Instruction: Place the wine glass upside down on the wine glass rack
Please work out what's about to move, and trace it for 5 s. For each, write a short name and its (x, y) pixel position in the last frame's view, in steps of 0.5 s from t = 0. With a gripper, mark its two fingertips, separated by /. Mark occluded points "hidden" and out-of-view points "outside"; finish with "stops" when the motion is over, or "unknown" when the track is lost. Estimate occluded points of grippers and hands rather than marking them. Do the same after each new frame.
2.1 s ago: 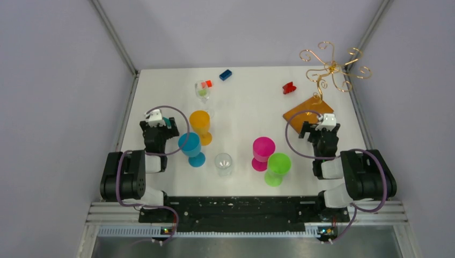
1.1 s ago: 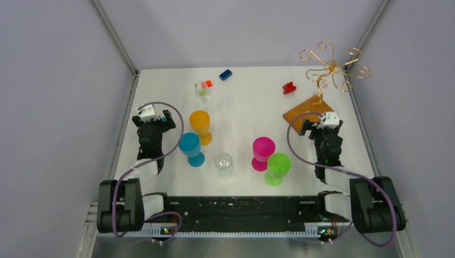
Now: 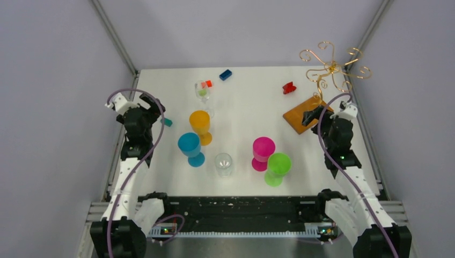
robot's left gripper: (141, 114)/(157, 100) (155, 108)/(172, 98) (155, 108)/(174, 99) (155, 108)/(174, 99) (154, 107)/(173, 99) (156, 108)/(174, 100) stops
robot's right gripper: (305, 112)/(323, 120) (279, 107)/(295, 108) (277, 117)/(292, 116) (278, 112)/(293, 111) (302, 43)/(320, 46) (323, 42)/(341, 47) (330, 56)/(340, 58) (333, 60)/(339, 61) (333, 62)/(335, 62) (331, 62)/(335, 62) (332, 65)/(335, 66)

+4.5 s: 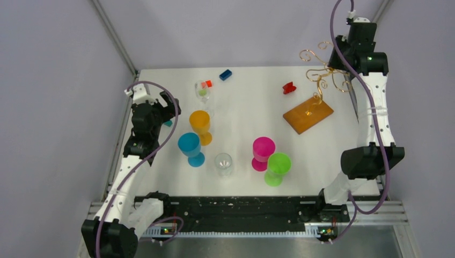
gold wire glass rack with wooden base: (324, 88) (325, 88) (325, 88) (323, 88) (312, 85) (293, 85) (267, 88) (259, 89) stops
robot's left gripper: (158, 108)/(177, 100) (158, 108)/(177, 100) (159, 108)/(177, 100) (159, 107)/(177, 100) (158, 107)/(176, 100) (158, 107)/(176, 99) (157, 107)/(175, 99) (156, 107)/(175, 99) (156, 107)/(175, 99) (158, 107)/(176, 99) (172, 110)/(187, 105)
robot's right gripper: (330, 62)/(335, 63) (332, 66)/(335, 66) (333, 66)/(335, 66) (332, 65)/(334, 66) (318, 58)/(320, 58) (294, 58)/(296, 58) (268, 62)/(270, 62) (255, 63)/(257, 63) (252, 59)/(258, 57) (253, 57)/(265, 54) (268, 52)/(283, 49)

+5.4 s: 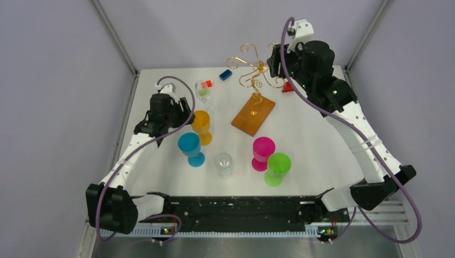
orange wine glass: (201, 127) (201, 127) (201, 127) (203, 124) (205, 119) (207, 115) (206, 109) (205, 109) (200, 92) (214, 87) (229, 83)
robot's left gripper: (182, 119)/(194, 116) (189, 120)/(199, 120) (191, 120)/(195, 120) (193, 120)/(195, 120) (195, 118)/(196, 118) (196, 111)/(197, 111) (191, 100)/(192, 100) (188, 102)/(189, 103) (181, 87)/(182, 87) (189, 77)/(190, 77) (209, 83)/(210, 84)
robot's right gripper: (268, 60)/(282, 56) (269, 64)/(283, 60) (270, 64)/(284, 61) (271, 66)/(285, 62) (272, 68)/(286, 64) (275, 67)/(290, 64) (276, 62)/(291, 59) (250, 81)/(263, 75) (245, 80)/(253, 77) (252, 65)/(249, 65) (254, 55)/(250, 56)

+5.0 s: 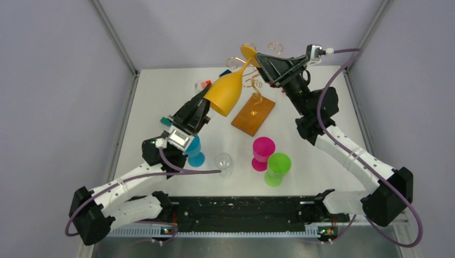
orange wine glass: (230, 83) (227, 75) (232, 80) (237, 84) (240, 86) (239, 85) (238, 84) (263, 73) (291, 71) (305, 88) (301, 93)
robot's left gripper: (211, 83)/(212, 84) (210, 80)/(211, 81) (214, 84)/(215, 85) (221, 88)/(222, 89) (224, 89)/(225, 90) (224, 87)/(225, 88) (222, 88)/(223, 89) (204, 88)/(229, 105) (190, 89)/(207, 95) (179, 97)/(194, 99) (182, 99)/(196, 101)
robot's right gripper: (255, 55)/(251, 56) (256, 62)/(254, 65) (247, 69)/(246, 71) (246, 69)/(243, 70) (243, 69)/(242, 70) (243, 69)/(240, 71) (243, 67)/(243, 67) (252, 66)/(252, 66) (310, 52)/(311, 52) (307, 74)/(308, 73) (298, 82)/(299, 82)

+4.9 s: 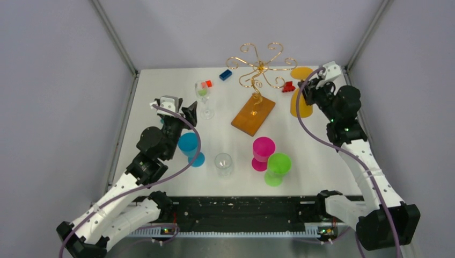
orange wine glass: (301, 93) (295, 89) (289, 88) (283, 89) (279, 91) (278, 93) (278, 94) (279, 95) (280, 96) (283, 96) (285, 96)
robot's right gripper: (300, 82)/(301, 81) (294, 79)/(295, 79) (286, 81)/(287, 81) (281, 81)/(282, 80) (277, 82)/(277, 81) (273, 85)/(274, 84) (278, 86)/(278, 85) (278, 86)/(278, 85) (281, 86)/(282, 86) (284, 87)/(284, 86) (288, 86)/(288, 86)

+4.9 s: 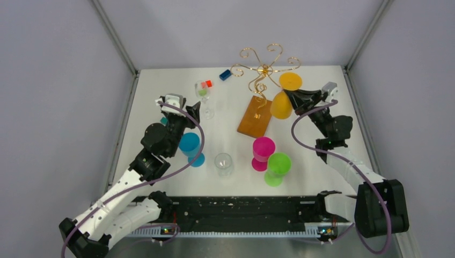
blue wine glass: (191, 149) (191, 149) (191, 149) (191, 149) (191, 149) (192, 149) (192, 149) (193, 138) (191, 116) (211, 95) (223, 88)
robot's left gripper: (186, 99)/(199, 102) (186, 99)/(200, 102) (185, 99)/(201, 102) (182, 100)/(203, 103) (178, 116)/(195, 114) (172, 136)/(183, 132) (176, 146)/(186, 143) (182, 146)/(182, 146) (177, 120)/(177, 120) (190, 94)/(190, 95) (203, 85)/(203, 85)
robot's right gripper: (287, 87)/(288, 86) (288, 83)/(289, 83) (284, 83)/(288, 81) (285, 89)/(294, 84) (295, 96)/(306, 90) (298, 102)/(309, 97) (297, 103)/(308, 98) (298, 104)/(309, 99) (308, 98)/(321, 93) (317, 84)/(327, 80) (283, 71)/(283, 71)

